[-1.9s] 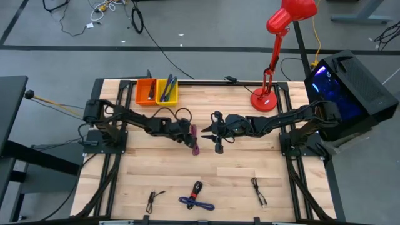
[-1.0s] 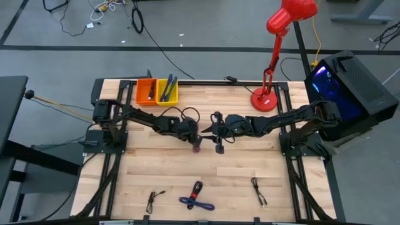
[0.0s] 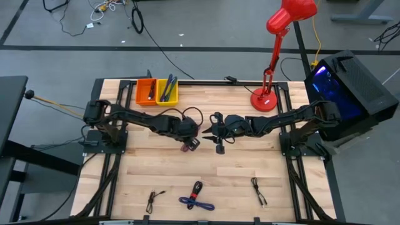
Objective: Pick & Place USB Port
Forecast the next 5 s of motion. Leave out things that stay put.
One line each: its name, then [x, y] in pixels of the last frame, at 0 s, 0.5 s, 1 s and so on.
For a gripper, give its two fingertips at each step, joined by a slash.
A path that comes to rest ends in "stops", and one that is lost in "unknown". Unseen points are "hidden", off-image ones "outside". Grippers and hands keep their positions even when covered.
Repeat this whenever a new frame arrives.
pink coiled cable: [191, 137] [191, 138] [191, 138] [190, 138] [189, 134] [177, 115] [170, 91] [168, 86] stops
robot's left gripper: [190, 136]/[190, 136] [189, 138]/[193, 141] [189, 139]/[194, 143] [188, 139]/[191, 141] [188, 138]/[188, 138] [176, 116]/[177, 116] [176, 87]/[176, 87] [171, 80]/[171, 80] [165, 84]/[165, 84] [166, 87]/[166, 87] [165, 91]/[165, 91]

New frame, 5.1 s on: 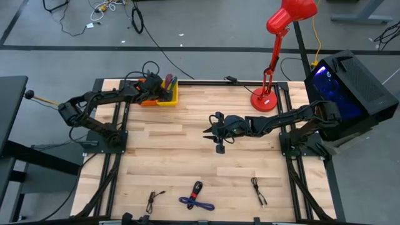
robot's left gripper: [164, 92]/[165, 92] [165, 88]/[169, 89] [180, 115]/[181, 118] [172, 148]/[171, 153] [169, 166]/[169, 171] [174, 184]/[174, 189] [177, 193]/[178, 197] [179, 195]/[180, 199] [180, 196]/[181, 200] stops
robot's right gripper: [203, 137]/[203, 133] [203, 137]/[203, 132] [203, 134]/[203, 129] stops

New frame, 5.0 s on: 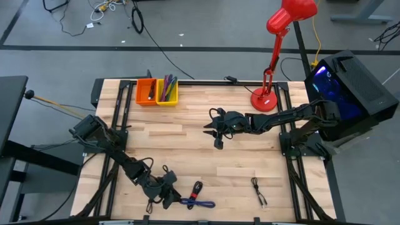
robot's left gripper: [181, 198]/[182, 201] [181, 197]/[182, 200] [182, 196]/[183, 200] [180, 197]/[181, 201] [181, 198]/[182, 202] [182, 200]/[183, 203] [183, 203]/[184, 207] [189, 200]/[190, 204] [193, 192]/[194, 197] stops
robot's right gripper: [203, 132]/[204, 127] [203, 132]/[204, 127] [203, 132]/[204, 127] [203, 132]/[204, 127] [203, 132]/[204, 128] [203, 132]/[204, 128] [204, 132]/[204, 128] [206, 135]/[207, 131] [216, 177]/[216, 172] [214, 192]/[213, 188] [213, 190]/[212, 186]

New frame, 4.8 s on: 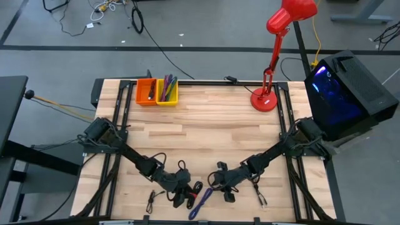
dark blue coiled cable: [200, 204] [200, 204] [200, 205] [199, 206] [199, 206] [198, 205] [195, 204] [206, 178] [210, 145] [206, 128] [207, 122]
robot's left gripper: [194, 193]/[194, 197] [194, 193]/[194, 197] [194, 193]/[194, 197] [194, 193]/[194, 197] [194, 193]/[194, 197] [194, 193]/[194, 197] [194, 192]/[194, 197] [195, 191]/[195, 196] [206, 168]/[207, 174] [207, 131]/[209, 137] [208, 124]/[210, 129]
robot's right gripper: [213, 190]/[212, 186] [212, 191]/[211, 187] [211, 192]/[210, 190] [209, 188]/[209, 188] [213, 194]/[212, 190] [209, 194]/[208, 186] [203, 193]/[203, 192] [212, 177]/[212, 177] [226, 134]/[226, 134] [221, 126]/[221, 126] [226, 117]/[226, 116]

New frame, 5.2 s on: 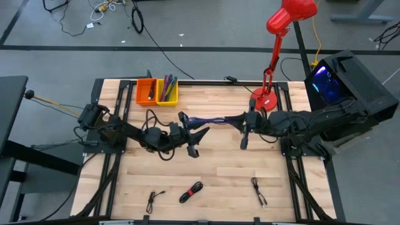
dark blue coiled cable: [208, 121] [205, 124] [204, 115] [178, 105] [159, 95] [161, 90] [165, 88] [168, 87] stops
robot's left gripper: [207, 121]/[209, 127] [208, 122]/[208, 124] [207, 112]/[207, 113] [187, 95]/[188, 96] [165, 89]/[166, 89] [163, 85]/[164, 85] [166, 89]/[167, 89] [168, 88]/[169, 89] [166, 85]/[171, 87] [171, 91]/[176, 94] [159, 137]/[162, 143]
robot's right gripper: [225, 119]/[225, 119] [220, 123]/[221, 122] [221, 122]/[222, 119] [223, 130]/[224, 124] [221, 138]/[221, 133] [215, 142]/[216, 137] stops

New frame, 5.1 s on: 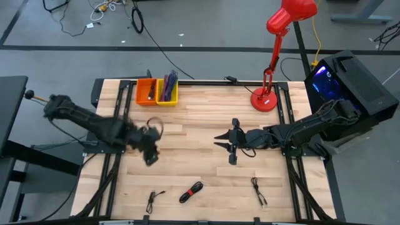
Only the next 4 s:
thin black USB cable: [152, 201] [152, 201] [152, 201] [155, 195] [158, 189] [156, 167] [152, 135] [147, 102] [143, 85]
robot's left gripper: [157, 146]/[160, 152] [147, 183]/[149, 189] [148, 194]/[151, 199] [146, 198]/[151, 202] [156, 192]/[157, 193] [161, 161]/[162, 163] [145, 117]/[146, 117] [134, 94]/[136, 95] [134, 82]/[136, 82]

